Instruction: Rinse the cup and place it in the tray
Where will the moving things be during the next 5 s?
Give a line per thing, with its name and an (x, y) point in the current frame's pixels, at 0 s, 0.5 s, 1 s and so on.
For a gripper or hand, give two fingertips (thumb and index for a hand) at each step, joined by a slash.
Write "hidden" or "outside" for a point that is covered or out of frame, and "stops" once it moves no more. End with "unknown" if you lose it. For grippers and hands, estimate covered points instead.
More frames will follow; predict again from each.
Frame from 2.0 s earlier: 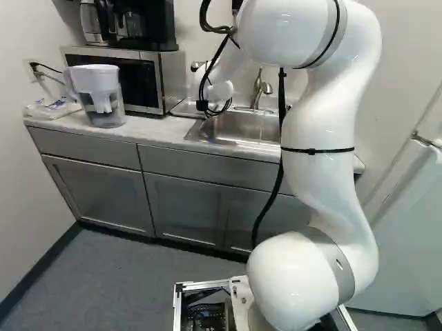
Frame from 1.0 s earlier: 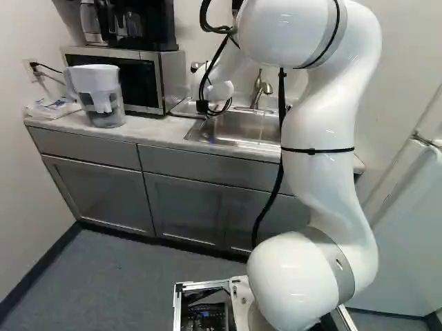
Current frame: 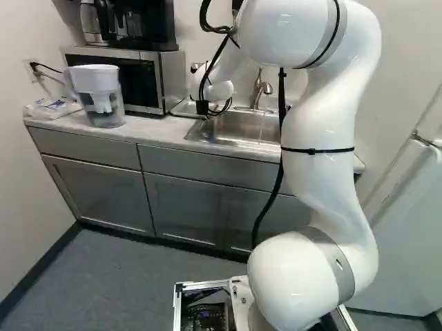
robot gripper: (193, 95)/(213, 97) (190, 95)/(218, 96) (190, 92)/(219, 93) (191, 86)/(220, 87) (191, 79)/(221, 80) (191, 71)/(222, 73) (193, 67)/(225, 68) (198, 66)/(230, 67) (204, 65)/(235, 67) (212, 64)/(243, 66) (220, 63)/(252, 65)

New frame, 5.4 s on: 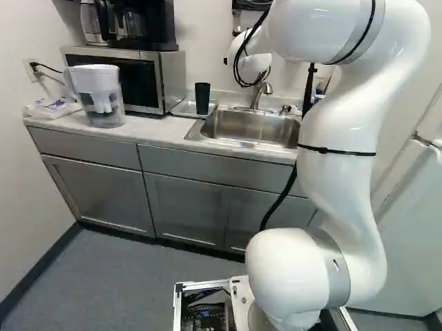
robot gripper: (227, 63)/(258, 65) (229, 63)/(261, 66) (232, 64)/(264, 66) (235, 65)/(266, 67) (235, 65)/(266, 67) (235, 66)/(266, 68) (234, 67)/(266, 69) (234, 68)/(266, 70) (235, 68)/(267, 70) (238, 68)/(271, 70) (242, 69)/(276, 71)

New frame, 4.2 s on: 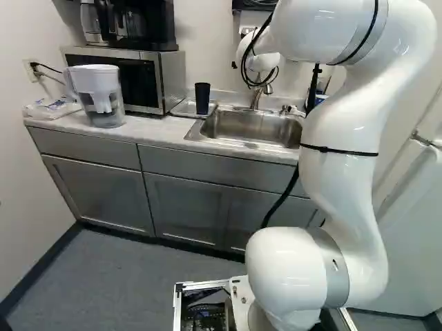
robot gripper: (235, 68)/(267, 70) (240, 69)/(273, 71) (244, 69)/(279, 72) (246, 73)/(282, 76) (248, 78)/(284, 81) (246, 88)/(283, 91) (244, 94)/(282, 97) (244, 94)/(282, 97) (244, 89)/(282, 93) (244, 75)/(281, 79) (241, 61)/(278, 64)

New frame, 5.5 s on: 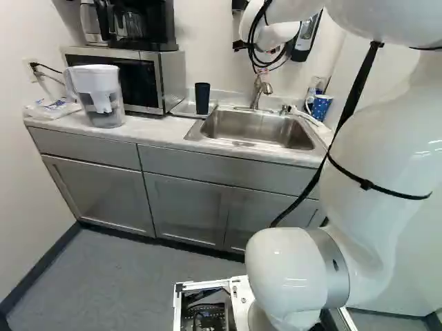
robot gripper: (235, 51)/(271, 54) (233, 49)/(267, 52) (231, 49)/(265, 53) (231, 50)/(264, 53) (231, 51)/(264, 55) (231, 56)/(264, 59) (231, 60)/(264, 64) (231, 64)/(264, 67) stops
human hand: outside outside outside outside outside outside outside (7, 168)/(29, 173) (34, 142)/(65, 148) (38, 128)/(69, 135) (37, 127)/(68, 134)

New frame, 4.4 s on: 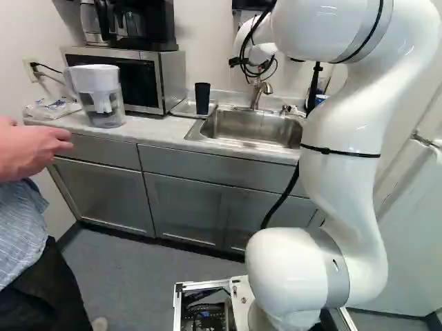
robot gripper: (231, 68)/(264, 71) (232, 67)/(264, 71) (232, 67)/(264, 70) (232, 67)/(264, 70) (232, 68)/(264, 71) (232, 70)/(264, 73) (232, 70)/(264, 74) (232, 70)/(264, 74) (237, 68)/(270, 72) (244, 65)/(278, 69) (249, 64)/(285, 69)
human hand: (38, 128)/(69, 135) (37, 128)/(68, 134) (37, 127)/(68, 134) (35, 126)/(66, 133) (33, 128)/(63, 135) (31, 129)/(60, 136) (28, 131)/(59, 138) (25, 136)/(55, 142) (23, 138)/(52, 144) (20, 140)/(49, 146) (18, 142)/(47, 147)

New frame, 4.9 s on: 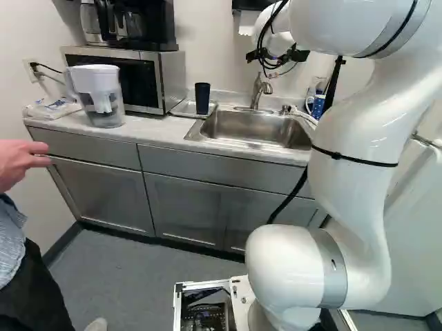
robot gripper: (249, 63)/(285, 68) (250, 71)/(286, 76) (252, 78)/(288, 85) (253, 85)/(288, 92) (252, 92)/(286, 99) (252, 99)/(285, 106) stops
human hand: (17, 142)/(47, 148) (19, 141)/(50, 147) (21, 141)/(52, 146) (21, 146)/(51, 151) (18, 154)/(48, 160) (16, 162)/(45, 169) outside outside outside outside outside

